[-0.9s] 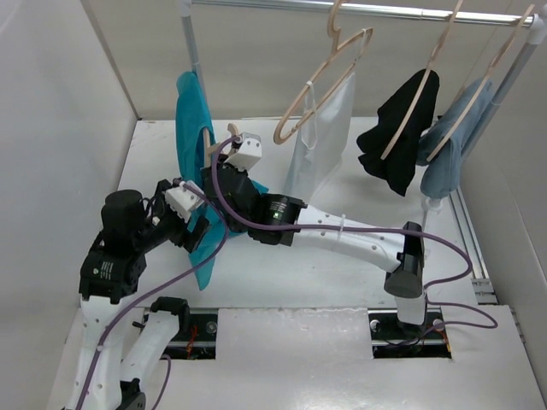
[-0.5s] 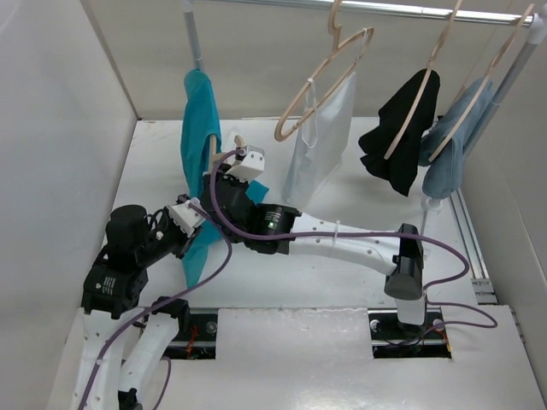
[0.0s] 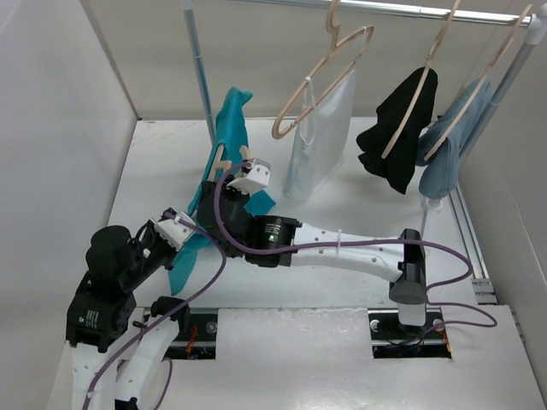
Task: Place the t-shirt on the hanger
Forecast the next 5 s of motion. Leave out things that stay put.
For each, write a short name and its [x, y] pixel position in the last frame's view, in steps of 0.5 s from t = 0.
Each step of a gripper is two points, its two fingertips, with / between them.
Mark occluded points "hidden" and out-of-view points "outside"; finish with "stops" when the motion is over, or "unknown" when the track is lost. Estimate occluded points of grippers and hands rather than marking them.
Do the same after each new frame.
teal t-shirt: [219, 191] [222, 197] [222, 197] [221, 198] [221, 193] [231, 189] [234, 150] [242, 107] [246, 102] [252, 102] [247, 107]
beige plastic hanger: [220, 172] [225, 178] [224, 179] [224, 179] [221, 166] [229, 156] [220, 102] [232, 48] [252, 45] [255, 46] [256, 48]
robot's left gripper: [185, 226]/[188, 228] [190, 229]/[194, 233] [191, 217]/[209, 237] [202, 227]/[208, 234] [200, 219]/[203, 221] [204, 199]/[208, 200] [200, 152]/[204, 153] [203, 85]/[207, 87] [226, 88]/[230, 90] [222, 85]/[228, 88] [216, 55]/[235, 64]
robot's right gripper: [205, 182]/[207, 183] [212, 189]/[213, 189] [214, 192]/[215, 193] [213, 191]/[214, 192] [207, 180]/[210, 180] [200, 184]/[223, 178] [223, 206]/[254, 189] [236, 246]/[263, 220] [239, 246]/[265, 219] [242, 244]/[269, 218] [247, 244]/[275, 218]

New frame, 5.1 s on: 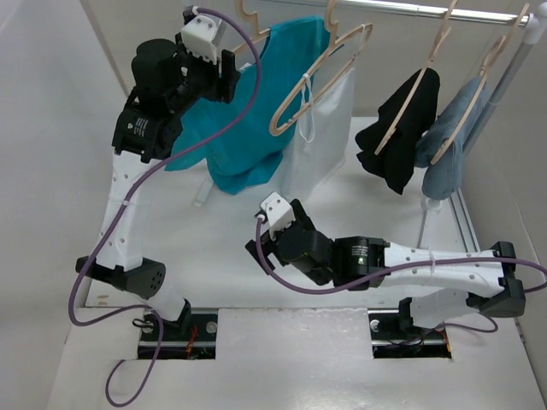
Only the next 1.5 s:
robot's left gripper: [215, 62]/[237, 72] [99, 113]/[134, 109] [123, 197]/[151, 190] [120, 200]/[147, 191]
robot's right gripper: [255, 245]/[282, 219] [314, 259]/[341, 249] [361, 245]/[386, 248] [351, 241]/[382, 241]

